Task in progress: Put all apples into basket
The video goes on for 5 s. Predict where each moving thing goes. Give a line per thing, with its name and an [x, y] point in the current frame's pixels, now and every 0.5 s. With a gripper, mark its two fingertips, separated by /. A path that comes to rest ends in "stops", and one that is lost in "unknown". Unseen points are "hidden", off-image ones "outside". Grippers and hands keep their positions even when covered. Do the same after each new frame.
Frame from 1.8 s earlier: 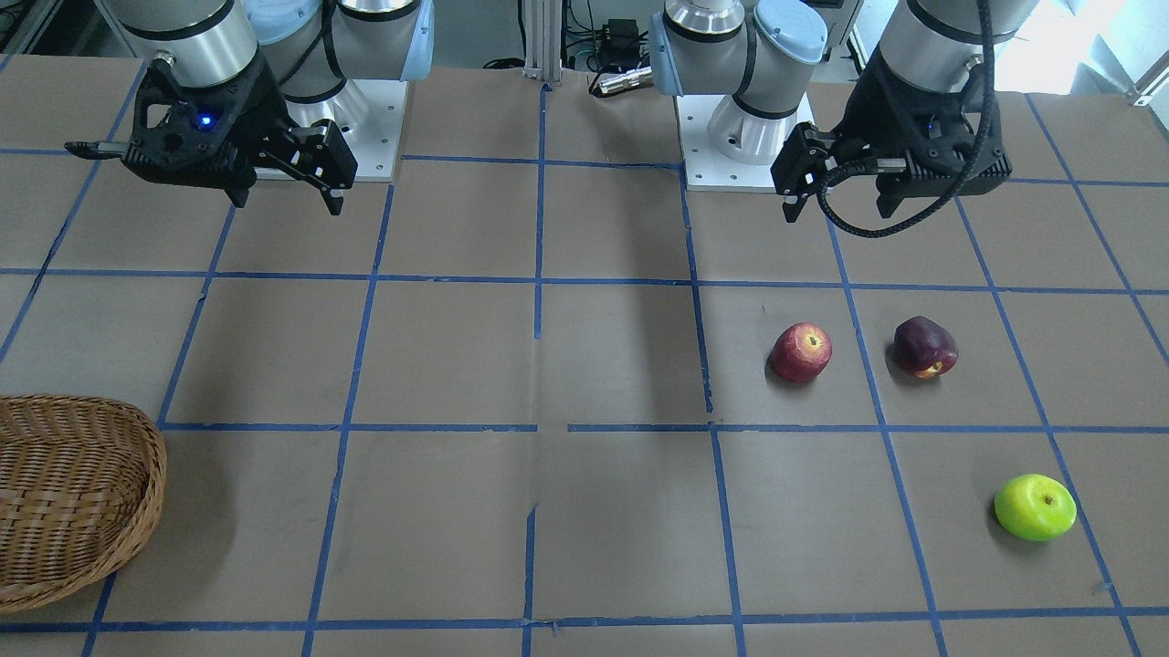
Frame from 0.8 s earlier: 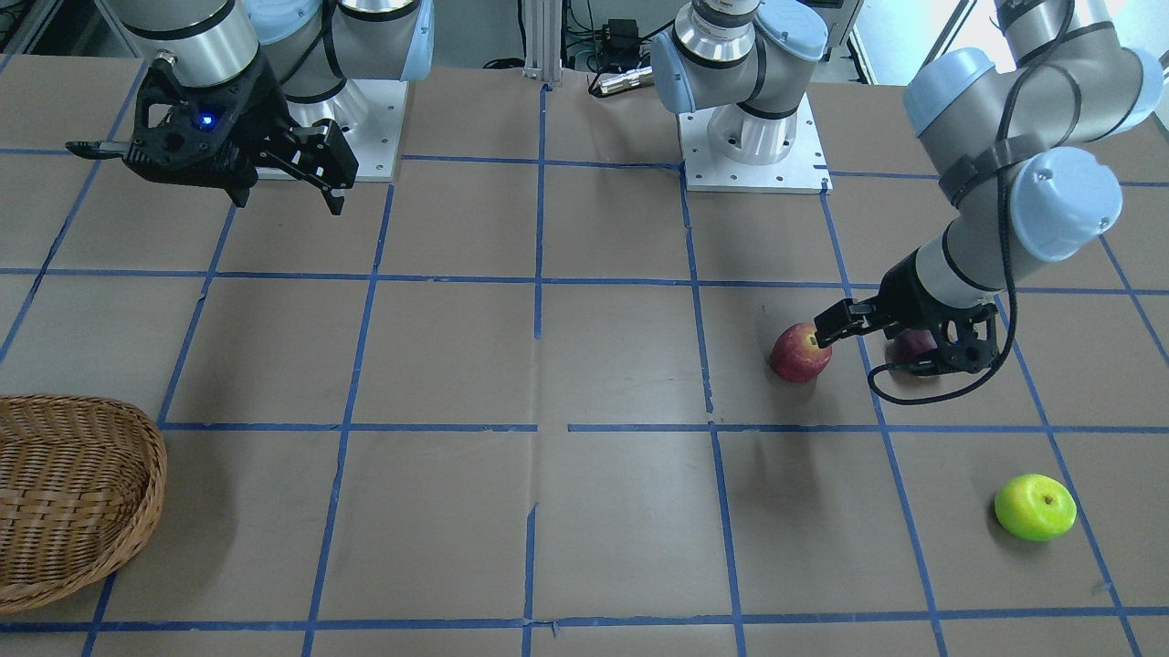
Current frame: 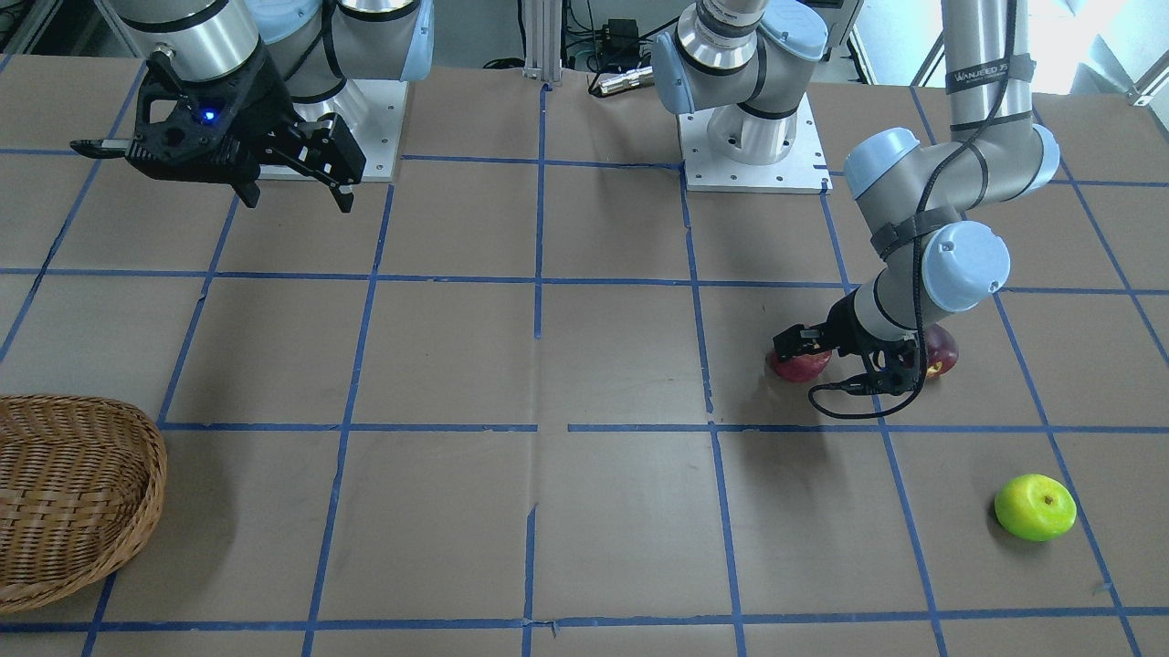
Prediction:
red apple: [800, 352] [817, 362] [686, 391] [542, 422] [537, 435] [537, 436] [537, 436] [537, 436] [537, 436] [531, 439] [473, 437]
robot's left gripper: [834, 351]/[780, 356] [836, 356]/[790, 363] [697, 394]/[645, 406] [574, 411]/[522, 422] [589, 437]/[523, 448] [847, 432]/[774, 437] [1007, 360]/[943, 357] [979, 342]/[925, 338] [947, 351]/[894, 345] [945, 355]/[898, 352] [946, 369]/[896, 367]
robot's right gripper: [347, 208]/[261, 203] [335, 211]/[248, 204] [318, 215]/[229, 205] [322, 229]/[236, 219] [336, 279]/[252, 271] [411, 326]/[331, 317] [528, 384]/[457, 371] [567, 414]/[500, 398] [572, 424]/[509, 406] [570, 433]/[515, 417] [531, 432]/[479, 413]

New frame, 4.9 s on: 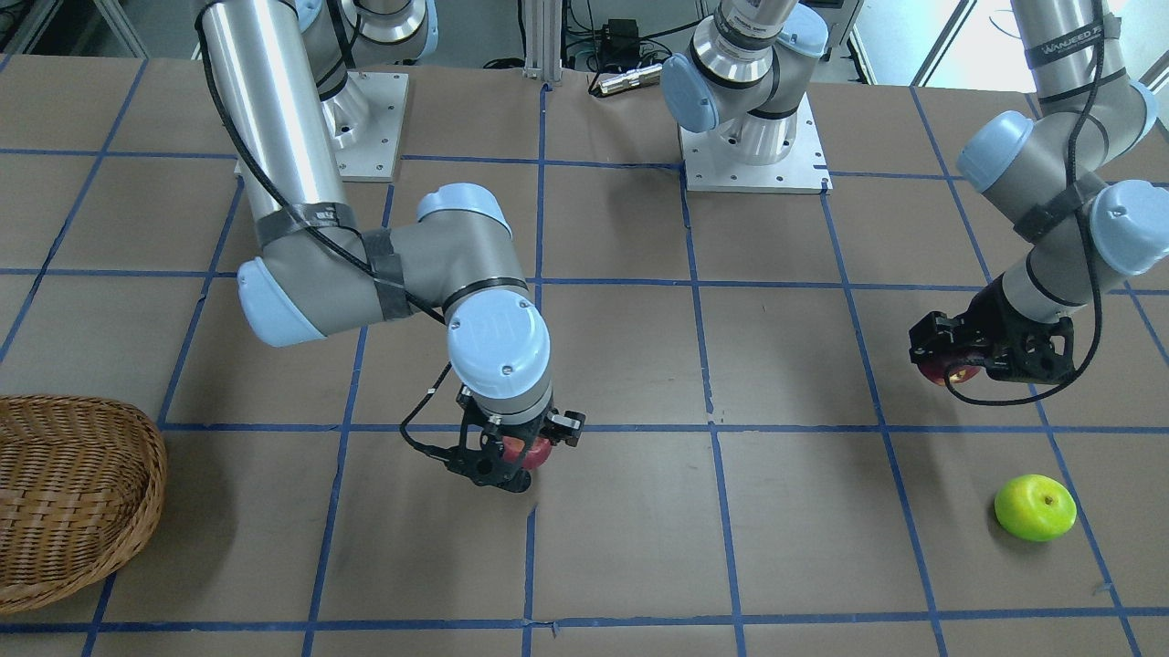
red apple: [526, 442] [284, 418] hidden hidden hidden hidden hidden hidden hidden hidden hidden
dark purple apple: [948, 358] [788, 398] [694, 417] [606, 435] [535, 448] [534, 443] stops
robot's left gripper: [961, 363]/[910, 360] [804, 398]/[754, 404] [631, 421]/[577, 428] [572, 425]/[518, 431] [585, 447]/[519, 453] [781, 458]/[708, 466] [1048, 470]/[969, 465] [1082, 480]/[1011, 471] [1068, 488]/[1004, 479] [1055, 499]/[997, 491] [1058, 510]/[999, 501]
robot's right gripper: [552, 435]/[501, 418] [333, 413]/[273, 392] [80, 430]/[8, 420] outside outside outside [30, 410]/outside [240, 382]/[148, 394] [457, 387]/[373, 395] [553, 438]/[477, 438] [562, 438]/[492, 435]

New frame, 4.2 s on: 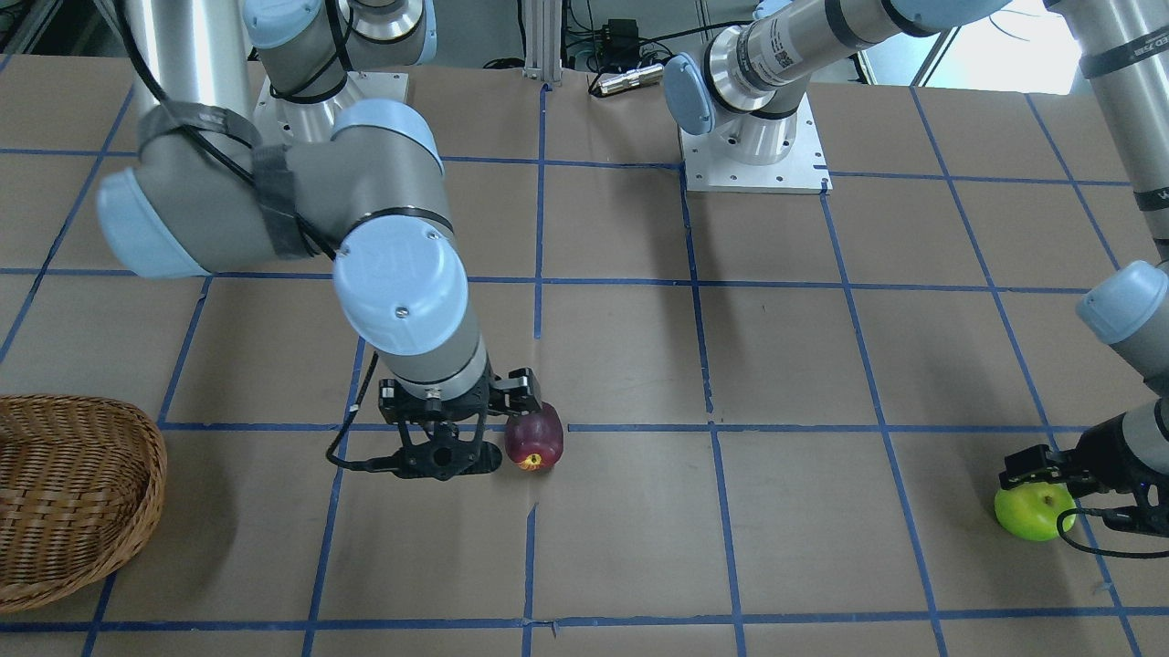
dark purple apple: [533, 436] [533, 438] [533, 439] [529, 439] [520, 437] [394, 448] [205, 465] [16, 482] [4, 500] hidden hidden
green apple: [1034, 507] [1033, 511] [1032, 515] [1026, 520] [1014, 525] [899, 509] [728, 481] [557, 453] [534, 444] stops
robot's left gripper: [1067, 491]/[1004, 483] [1052, 503]/[995, 494] [1063, 512]/[1001, 502] [1067, 514]/[1004, 504] [1064, 521]/[1007, 511] [968, 518]/[908, 514] [746, 483]/[685, 497] [585, 439]/[525, 454] [567, 436]/[501, 451] [689, 456]/[615, 467] [847, 335]/[767, 340]
robot's right gripper: [508, 411]/[428, 417] [563, 441]/[491, 440] [563, 442]/[495, 437] [570, 444]/[506, 439] [564, 443]/[509, 439] [416, 430]/[351, 421] [143, 437]/[66, 436] [37, 482]/outside [35, 501]/outside [17, 471]/outside [13, 444]/outside

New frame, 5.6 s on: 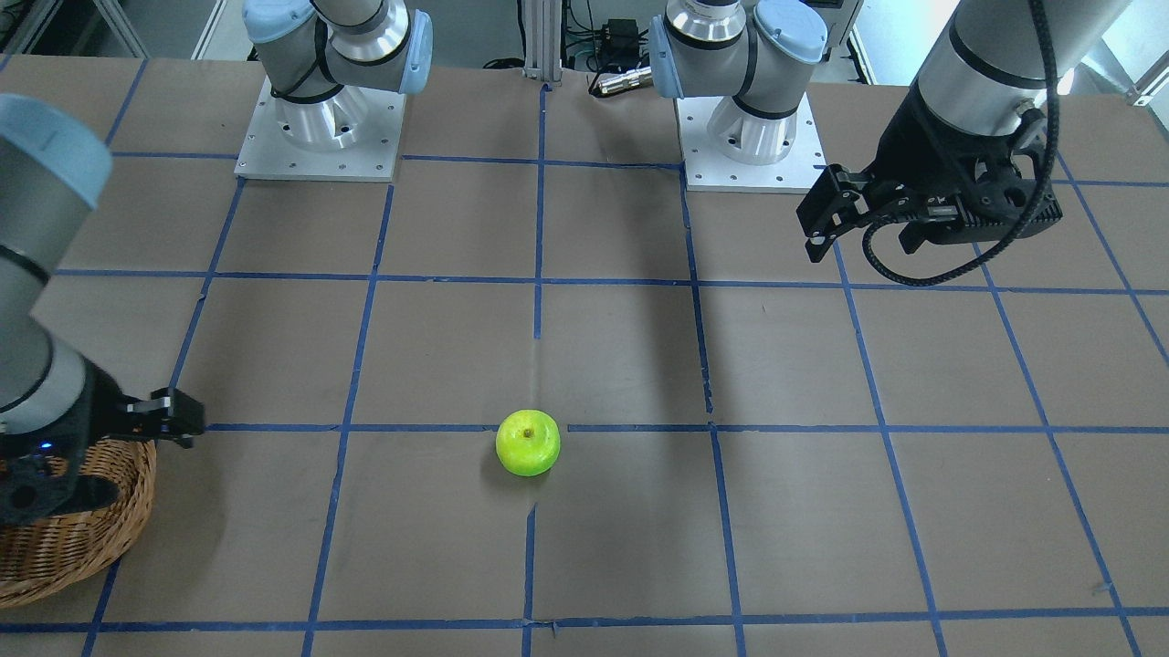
green apple: [528, 442] [528, 442] [528, 443] [528, 445] [528, 447] [447, 439] [322, 427] [198, 415] [143, 441] [94, 469] [53, 485]
robot's left gripper: [900, 247]/[815, 255] [892, 223]/[807, 229] [890, 231]/[805, 237] [888, 226]/[804, 233] [883, 227]/[800, 233] [885, 223]/[801, 230] [884, 227]/[800, 234] [882, 227]/[799, 235] [886, 221]/[802, 228] [886, 224]/[802, 232] [890, 214]/[806, 223]
robot's right gripper: [188, 438]/[88, 452] [406, 425]/[322, 423] [530, 446]/[455, 436] [565, 456]/[495, 446] [561, 451]/[494, 440] [557, 447]/[497, 438] [504, 434]/[439, 420] [250, 427]/[177, 407] [101, 452]/[24, 442] [92, 489]/[18, 486] [97, 492]/[20, 493]

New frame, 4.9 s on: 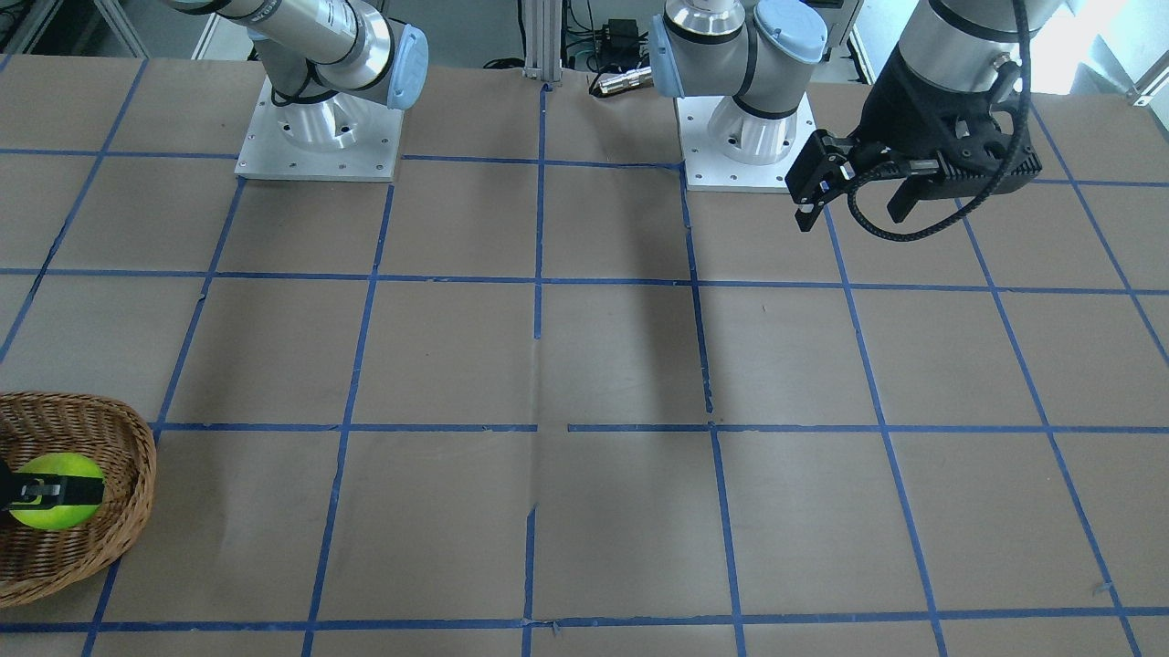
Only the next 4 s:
green apple: [55, 491] [46, 463] [41, 445] stops
robot's left gripper: [889, 218]/[805, 226] [892, 208]/[808, 217] [895, 203]/[810, 211] [895, 197]/[810, 205] [892, 199]/[807, 207] [893, 192]/[807, 200] [906, 181]/[818, 190] [898, 192]/[811, 199] [877, 196]/[791, 199]
robot's right gripper: [96, 494]/[22, 495] [96, 482]/[12, 482] [91, 432]/[0, 433] [177, 324]/[78, 318] [314, 211]/[214, 198] [347, 225]/[253, 215] [305, 205]/[213, 191] [291, 195]/[199, 179] [290, 193]/[197, 177]

